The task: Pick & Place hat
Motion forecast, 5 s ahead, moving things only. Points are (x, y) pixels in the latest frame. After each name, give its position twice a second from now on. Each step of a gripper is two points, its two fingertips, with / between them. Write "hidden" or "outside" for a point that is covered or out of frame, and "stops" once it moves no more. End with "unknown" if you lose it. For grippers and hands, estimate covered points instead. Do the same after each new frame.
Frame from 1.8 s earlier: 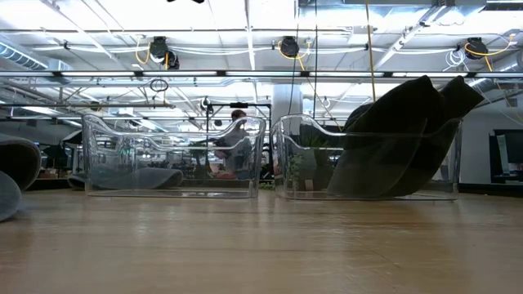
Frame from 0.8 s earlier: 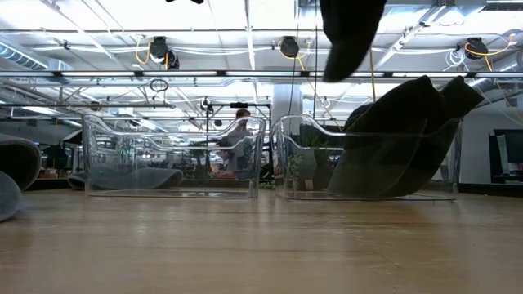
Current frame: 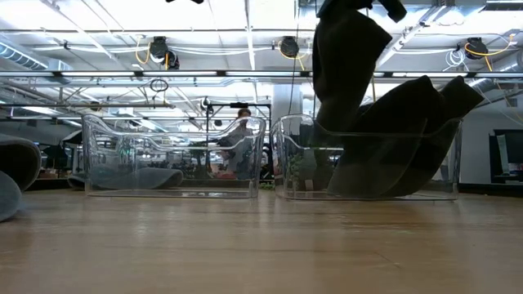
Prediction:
black baseball cap: (346, 82) (339, 117) (333, 121) (332, 122) (332, 122) (332, 122) (333, 122) (337, 126) (341, 129) stops
robot's right gripper: (323, 19)/(324, 20) (323, 54)/(324, 54) (338, 98)/(339, 98) (332, 71)/(340, 78) (313, 46)/(318, 54) (280, 44)/(280, 44) (267, 79)/(267, 79) (316, 112)/(316, 112) (348, 121)/(348, 121) (344, 94)/(344, 94) (310, 41)/(311, 43)

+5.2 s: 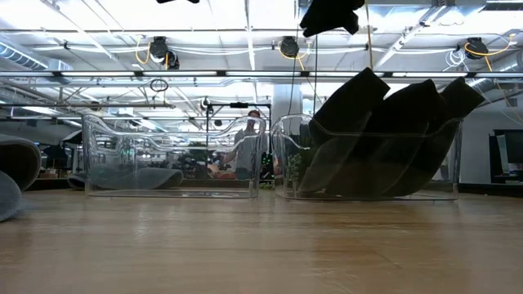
robot's left gripper: (196, 4)/outside outside outside outside outside outside outside outside outside outside outside
robot's right gripper: (305, 26)/(308, 34) (304, 6)/(308, 27) outside/(306, 22) outside/(306, 21) outside/(305, 21) outside/(305, 20) outside/(305, 20) outside/(305, 20) outside/(303, 17) outside/(303, 17) outside/(298, 11)

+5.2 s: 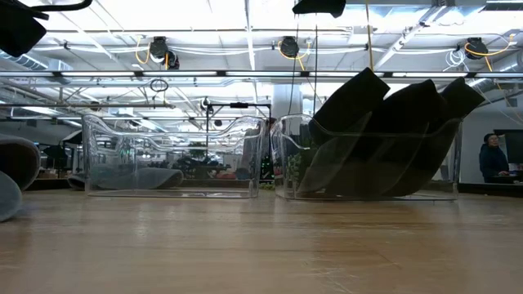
gray baseball cap: (13, 162) (40, 95) (71, 40) (113, 33) (154, 22) (183, 16) (210, 12) (225, 11) hidden hidden hidden
robot's left gripper: outside outside outside (121, 7)/(121, 7) outside outside outside outside outside outside outside
robot's right gripper: outside/(298, 11) outside/(298, 11) outside/(300, 9) outside/(301, 9) outside outside outside outside outside outside outside

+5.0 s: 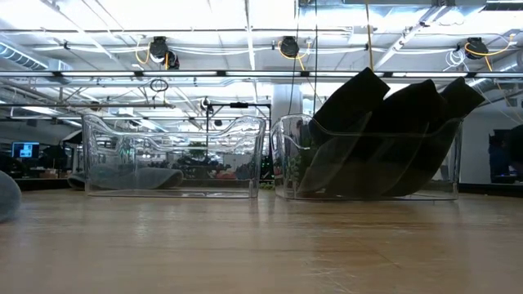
gray baseball cap: hidden hidden hidden hidden hidden hidden hidden hidden (226, 2) (183, 15) (148, 33)
robot's right gripper: outside outside outside outside outside outside outside outside outside outside/(401, 21) outside/(401, 22)

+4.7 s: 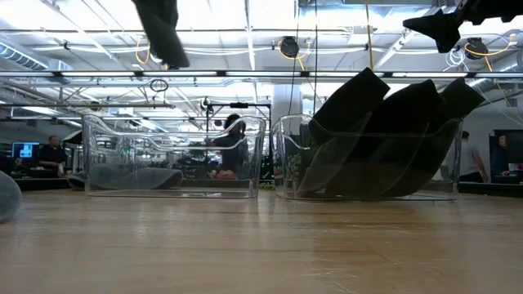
gray baseball cap: (160, 23) (142, 38) (134, 63) (130, 90) (126, 115) (123, 121) (124, 123) (124, 123) (124, 123) (124, 123) (121, 128)
robot's left gripper: outside outside (167, 25)/(167, 24) (160, 45)/(160, 44) (152, 69)/(152, 68) (145, 79)/(161, 69) (184, 49)/(199, 30) (208, 26)/(213, 6) (210, 64)/(210, 54) (184, 110)/(177, 103) (148, 141)/(139, 135)
robot's right gripper: outside/(401, 22) outside/(401, 22) outside/(401, 22) outside/(401, 22) outside/(401, 22) outside/(402, 18) outside/(402, 18) outside/(402, 19) outside/(402, 18) outside/(401, 9) outside/(402, 7)

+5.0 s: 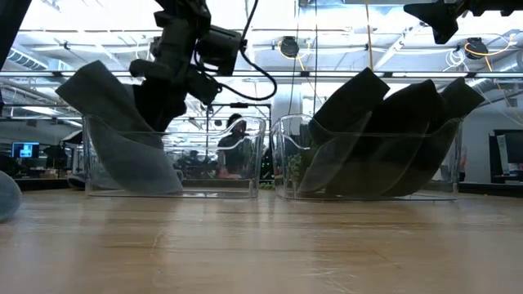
robot's left gripper: (148, 141)/(139, 135) (173, 84)/(170, 72) (142, 28)/(151, 5) outside outside outside outside outside outside outside outside
robot's right gripper: outside/(402, 7) outside/(400, 8) outside outside outside outside outside outside outside outside outside

